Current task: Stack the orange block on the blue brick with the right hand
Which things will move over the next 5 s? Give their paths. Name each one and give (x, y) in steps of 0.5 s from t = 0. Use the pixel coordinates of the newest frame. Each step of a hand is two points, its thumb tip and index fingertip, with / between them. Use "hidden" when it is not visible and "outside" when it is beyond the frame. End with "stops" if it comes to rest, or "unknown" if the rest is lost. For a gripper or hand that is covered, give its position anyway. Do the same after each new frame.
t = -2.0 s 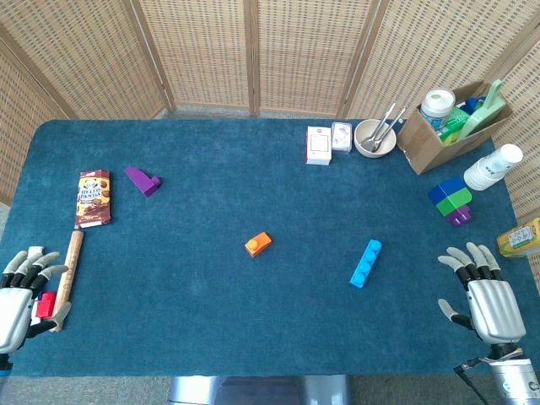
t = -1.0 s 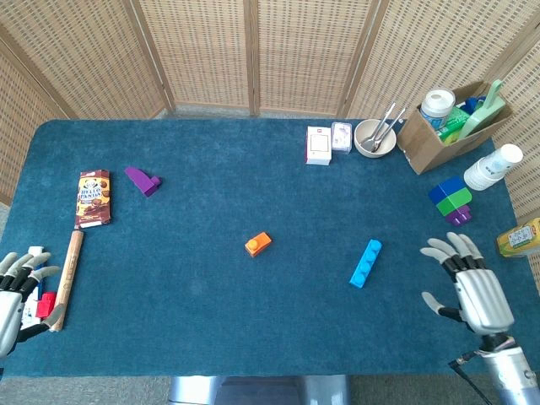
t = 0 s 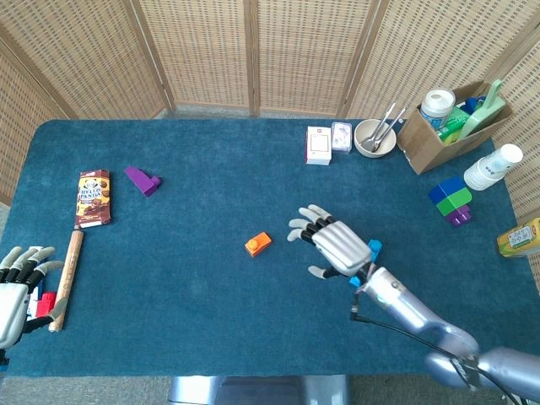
orange block: (258, 244) (258, 244) (258, 244) (258, 244) (258, 245) (258, 246) (265, 245) (281, 242) (307, 247) (333, 258) (351, 265)
right robot hand: (309, 268)/(289, 240) (283, 262)/(263, 235) (269, 257)/(250, 232) (266, 257)/(247, 235) (262, 257)/(245, 239) (259, 257)/(245, 242) (266, 256)/(252, 242) (282, 253)/(268, 239) (308, 259)/(294, 244) (334, 272)/(321, 255) (351, 278)/(339, 262)

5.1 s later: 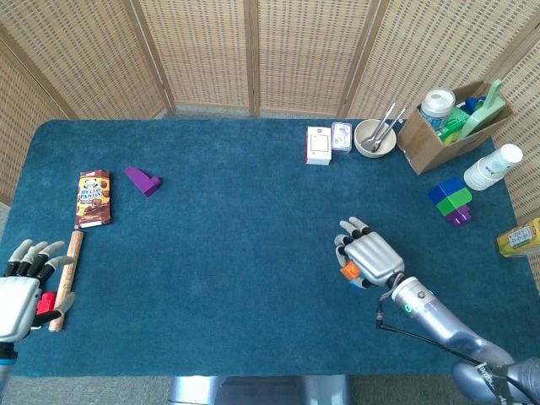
orange block: (354, 267) (362, 270) (364, 273) (369, 271) (371, 273) (369, 273) stops
right robot hand: (354, 279)/(343, 263) (362, 283)/(349, 267) (365, 284)/(354, 270) (370, 284)/(358, 269) (371, 285)/(360, 270) (369, 286)/(358, 271) (368, 286)/(356, 270) (368, 285)/(355, 270) (370, 285)/(357, 270) (370, 284)/(356, 268) (357, 286)/(347, 259)

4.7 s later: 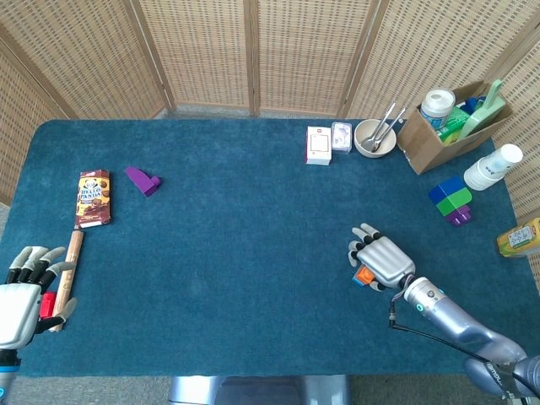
right robot hand: (370, 284)/(354, 266) (348, 287)/(343, 254) (332, 290)/(326, 240) (317, 295)/(310, 245) (315, 296)/(307, 247) (316, 294)/(309, 246) (316, 296)/(308, 246) (316, 296)/(310, 246) (319, 295)/(312, 247) (319, 295)/(313, 246) (324, 286)/(320, 235)

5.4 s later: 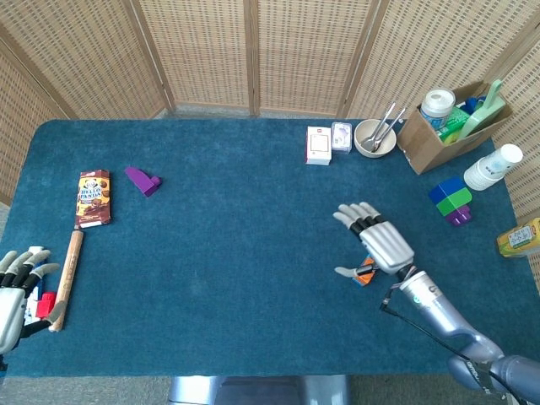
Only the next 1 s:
left robot hand: (63, 302)/(59, 267) (42, 310)/(35, 274) (36, 316)/(29, 281)
right robot hand: (335, 269)/(334, 214) (413, 243)/(411, 197) (478, 271)/(486, 230)

